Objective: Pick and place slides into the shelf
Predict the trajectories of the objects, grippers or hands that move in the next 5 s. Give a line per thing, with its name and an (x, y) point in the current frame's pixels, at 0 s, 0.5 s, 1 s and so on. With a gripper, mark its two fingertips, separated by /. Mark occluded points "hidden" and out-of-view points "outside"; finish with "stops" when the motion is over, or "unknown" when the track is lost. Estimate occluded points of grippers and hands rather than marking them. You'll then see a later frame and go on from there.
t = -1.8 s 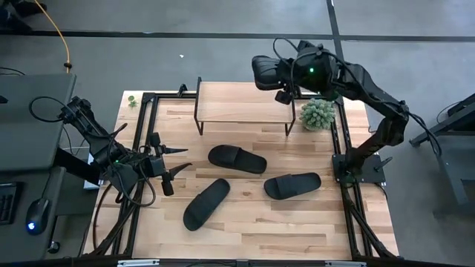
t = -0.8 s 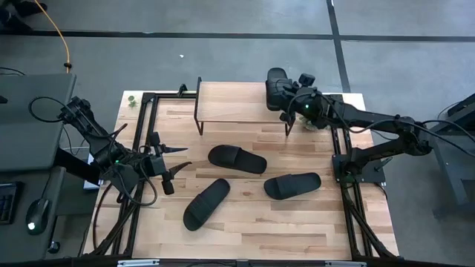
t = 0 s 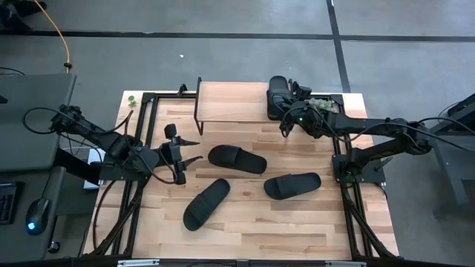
robot's right gripper: (283, 99)/(283, 99) (283, 103)/(283, 103) (284, 106)/(285, 105) (284, 110)/(286, 107) (283, 113)/(286, 106) (281, 116)/(285, 107) (278, 124)/(282, 115) (269, 137)/(274, 127) (262, 147)/(267, 137) (255, 154)/(258, 143) (253, 153)/(255, 143)

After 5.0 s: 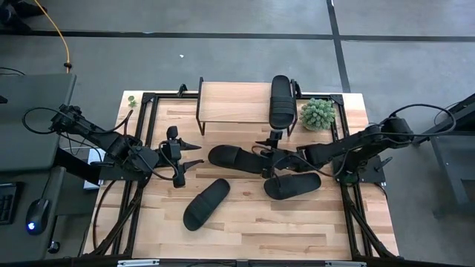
robot's right gripper: (253, 153)/(255, 143) (249, 155)/(250, 145) (243, 156)/(243, 147) (238, 158)/(238, 149) (238, 156)/(239, 147) (237, 157)/(237, 148) (232, 157)/(232, 148) (227, 157)/(228, 149) (227, 153)/(227, 150) stops

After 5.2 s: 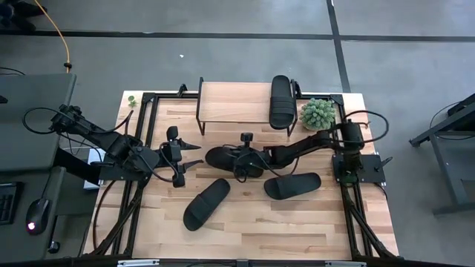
black slide sandal: (234, 162) (232, 169) (232, 176) (234, 182) (236, 184) (235, 191) (234, 193) (234, 195) (231, 191) (229, 188) (230, 192)
robot's left gripper: (201, 149)/(203, 160) (200, 149)/(201, 160) (199, 156)/(199, 167) (202, 177)/(198, 187) (206, 180)/(201, 189) (207, 180)/(203, 190) (212, 185)/(207, 195) (214, 187)/(209, 197) (215, 195)/(209, 204) (213, 195)/(208, 204) (213, 189)/(209, 198)
robot's right gripper: (230, 150)/(230, 150) (228, 156)/(228, 156) (226, 166)/(226, 166) (229, 169)/(229, 169) (230, 170)/(230, 170) (227, 177)/(227, 177) (226, 178)/(226, 178) (225, 179)/(225, 179) (223, 173)/(223, 173) (223, 173)/(223, 173) (224, 178)/(224, 178)

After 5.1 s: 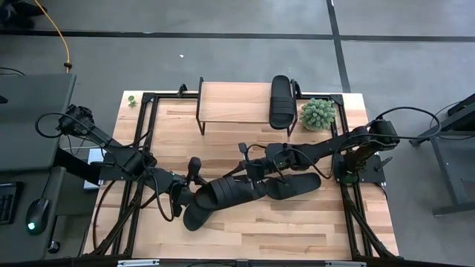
black slide sandal: (230, 192) (230, 192) (230, 192) (226, 186) (226, 171) (219, 162) (221, 159) (223, 156) stops
robot's left gripper: (214, 189)/(209, 198) (212, 191)/(211, 193) (213, 190)/(211, 194) (213, 188)/(211, 192) (213, 178)/(212, 181) (208, 171)/(208, 175) (209, 171)/(209, 174) (217, 170)/(217, 172) stops
robot's right gripper: (224, 178)/(224, 178) (224, 179)/(224, 179) (225, 180)/(224, 178) (225, 173)/(224, 164) (238, 157)/(240, 147) (246, 154)/(249, 144) (245, 160)/(249, 150) (235, 167)/(238, 157) (231, 169)/(234, 159) (230, 169)/(232, 159) (230, 162)/(233, 153)

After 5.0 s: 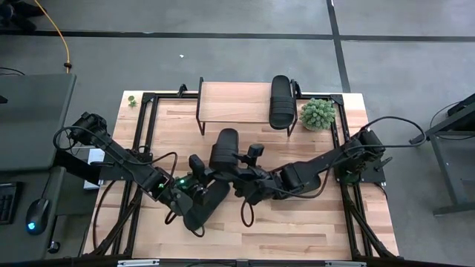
black slide sandal: (224, 155) (220, 155) (216, 156) (216, 156) (216, 155) (220, 153) (224, 151) (234, 142) (244, 120) (249, 103) (250, 96)
robot's left gripper: (219, 170)/(219, 172) (219, 171)/(219, 173) (220, 172)/(220, 175) (220, 172)/(220, 175) (220, 172)/(220, 175) (220, 171)/(219, 175) (219, 166)/(219, 175) (219, 165)/(219, 174) (215, 166)/(214, 178) (209, 160)/(209, 172) (209, 149)/(210, 161)
robot's right gripper: (230, 162)/(233, 153) (230, 159)/(233, 151) (227, 158)/(230, 149) (226, 155)/(227, 154) (228, 153)/(228, 153) (229, 153)/(229, 153) (231, 150)/(231, 150) (244, 145)/(244, 145) (254, 125)/(254, 125) (258, 102)/(258, 102) (259, 92)/(259, 92)

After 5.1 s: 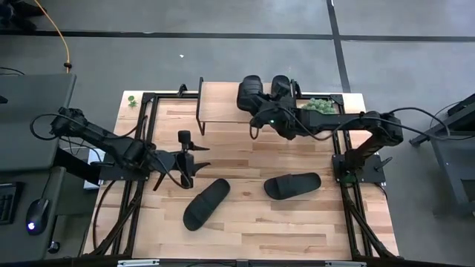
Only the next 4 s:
black slide sandal: (250, 94) (256, 97) (258, 102) (258, 104) stops
robot's right gripper: (258, 93)/(258, 93) (264, 99)/(264, 99) (267, 107)/(267, 107) (265, 112)/(265, 112) (266, 113)/(266, 113) (266, 113)/(269, 108) (265, 115)/(270, 107) (262, 123)/(267, 114) (258, 138)/(263, 128)

